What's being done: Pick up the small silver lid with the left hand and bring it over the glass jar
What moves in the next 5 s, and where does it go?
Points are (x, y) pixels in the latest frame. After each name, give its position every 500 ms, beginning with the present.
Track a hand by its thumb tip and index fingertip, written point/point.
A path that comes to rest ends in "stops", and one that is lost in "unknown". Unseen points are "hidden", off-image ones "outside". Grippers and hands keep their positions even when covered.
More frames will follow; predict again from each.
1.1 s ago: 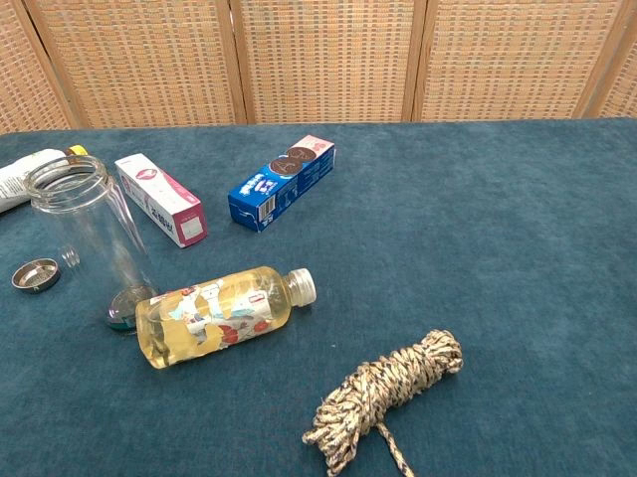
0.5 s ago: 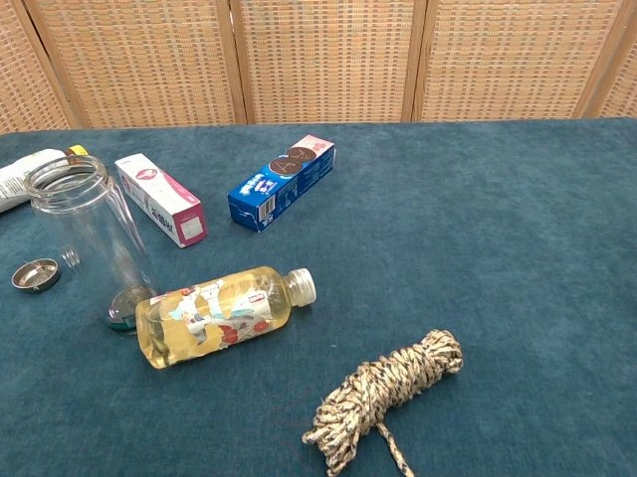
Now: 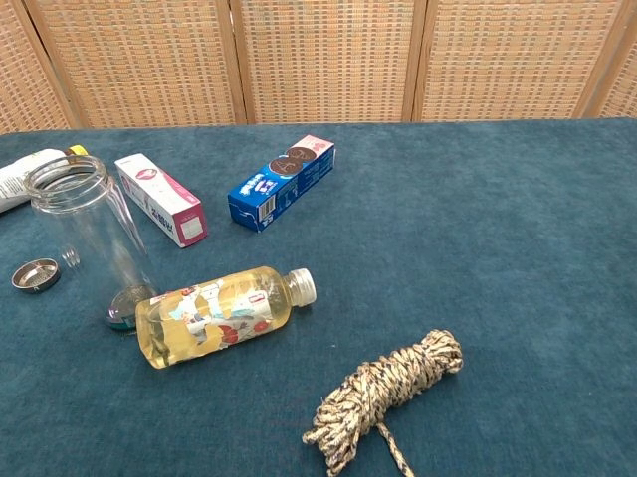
small silver strainer lid: (36, 275) (36, 275) (36, 275) (36, 275) (36, 275) (36, 275) (36, 275) (36, 275) (36, 274) (30, 255) (14, 210)
left robot hand: outside outside outside (3, 257)/(13, 237) (15, 269)/(32, 253) (25, 270)/(37, 259) (33, 268)/(42, 261) (33, 269)/(41, 263) (31, 267)/(37, 263) (23, 247)/(28, 242) (6, 200)/(11, 195)

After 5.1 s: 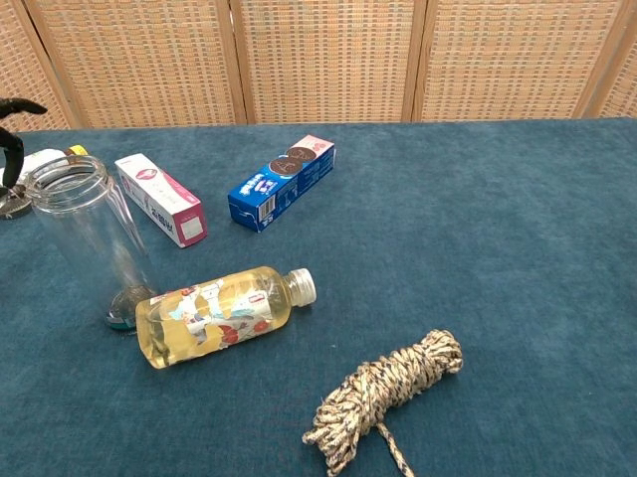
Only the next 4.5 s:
small silver strainer lid: (11, 201) (7, 121) (35, 107) (63, 145) (63, 164) (65, 174) (67, 180) stops
left robot hand: (3, 191)/(8, 186) (3, 98)/(4, 93) (25, 86)/(29, 83) (56, 126)/(61, 123) (57, 146)/(62, 142) (56, 155)/(61, 151) (53, 150)/(85, 131) outside outside outside

